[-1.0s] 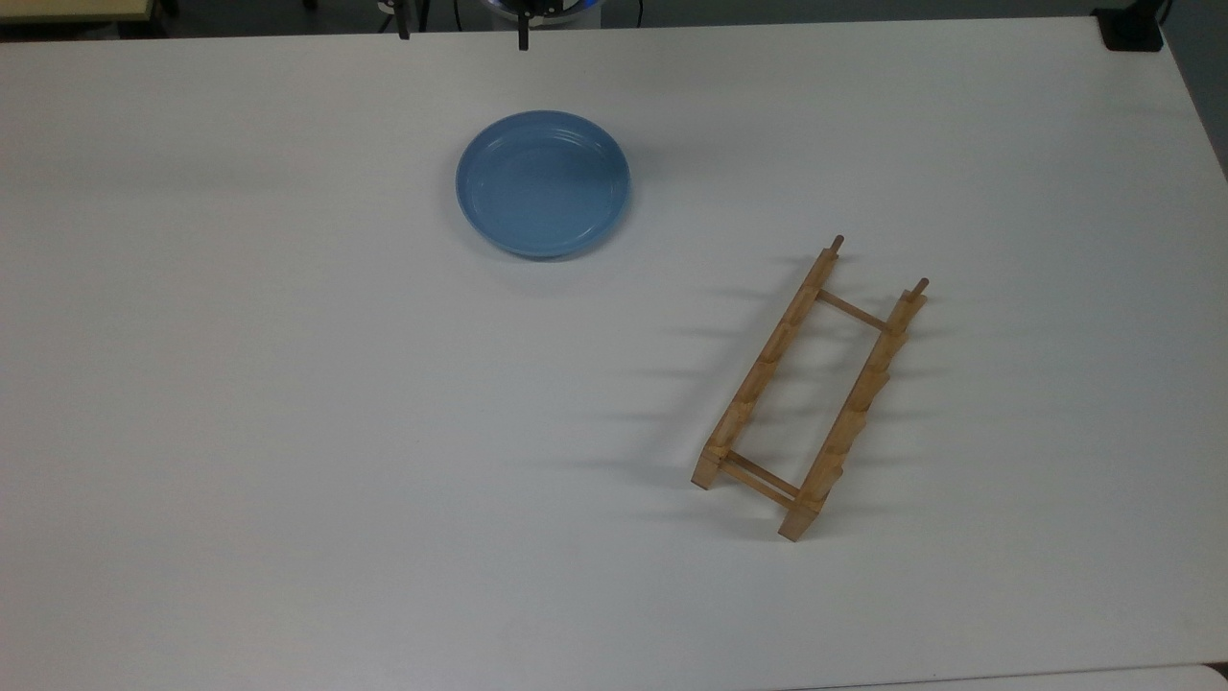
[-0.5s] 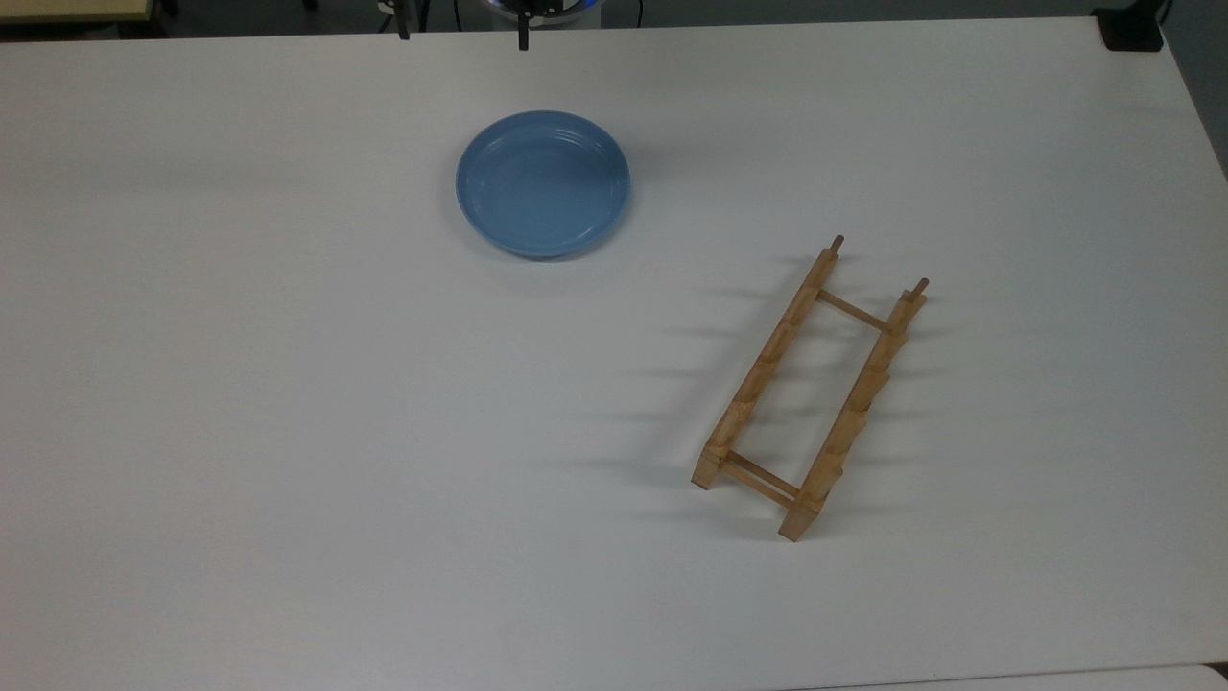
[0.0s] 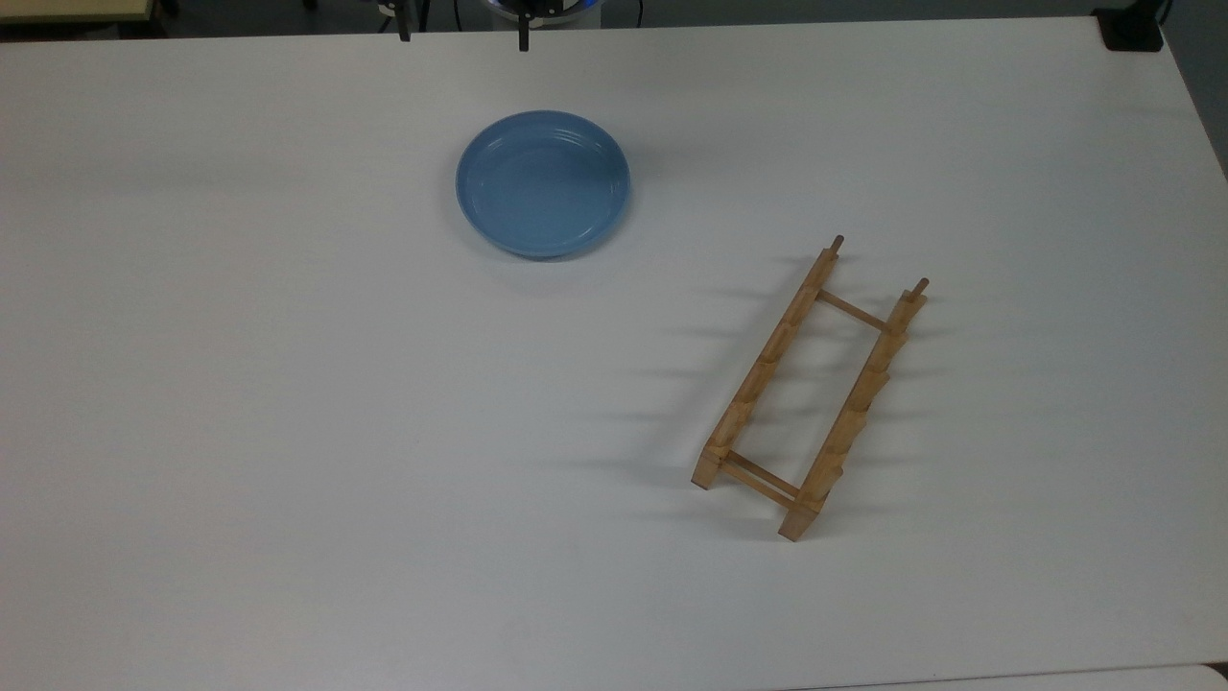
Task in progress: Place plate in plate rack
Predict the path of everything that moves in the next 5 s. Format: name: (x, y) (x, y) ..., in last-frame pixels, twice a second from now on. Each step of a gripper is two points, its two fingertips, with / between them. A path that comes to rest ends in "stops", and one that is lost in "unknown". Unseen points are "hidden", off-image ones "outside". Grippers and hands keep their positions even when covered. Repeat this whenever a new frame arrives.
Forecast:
blue plate: (543, 184) (543, 184) (543, 184) (543, 184) (540, 189) (539, 200) (587, 207) (725, 234) (823, 264) (881, 296) (871, 304)
gripper: (413, 35)/(520, 45) (406, 87)/(504, 77) (404, 174)/(486, 153) (432, 216)/(476, 200) (449, 220)/(467, 213) (447, 227)/(453, 225) (472, 214)/(477, 213) (583, 201)/(588, 200) (724, 224)/(730, 224) (776, 237)/(781, 238) (775, 255)/(780, 256)

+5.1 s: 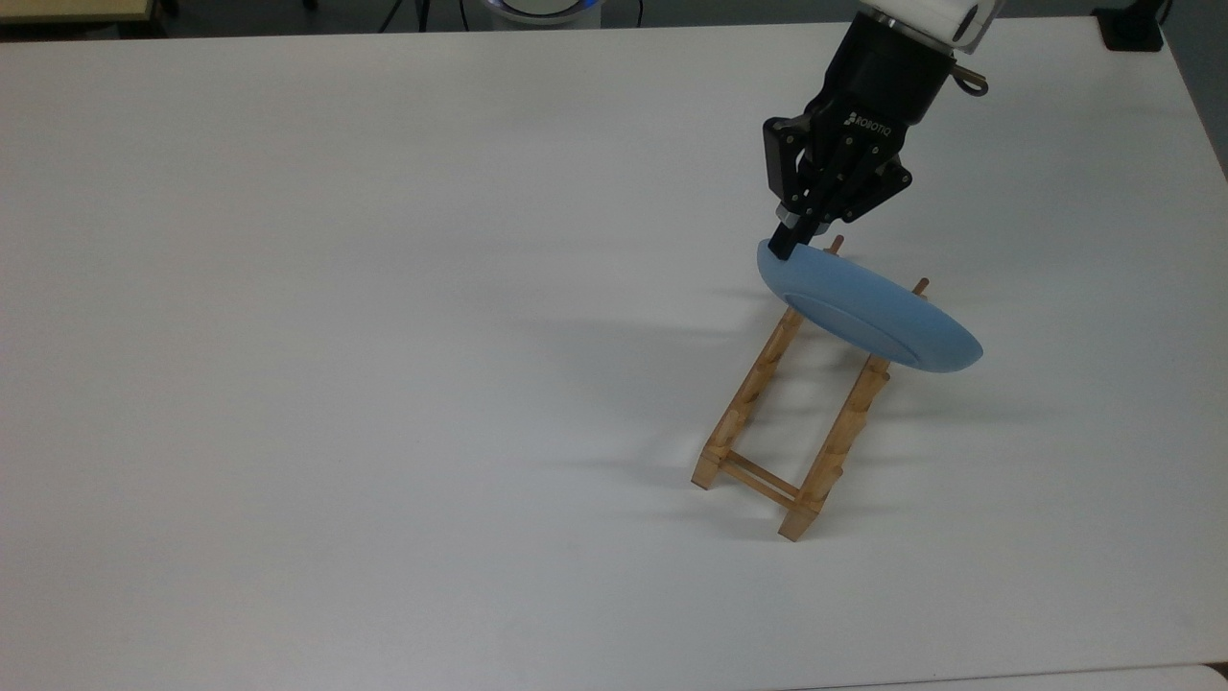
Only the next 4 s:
blue plate: (869, 305) (856, 305) (833, 308) stops
gripper: (779, 255)/(784, 257) (786, 256)/(794, 259) (766, 239)/(825, 259) (772, 200)/(859, 232) (755, 143)/(856, 172) (620, 114)/(731, 132) (497, 71)/(609, 79) (403, 36)/(514, 44) (385, 40)/(495, 50)

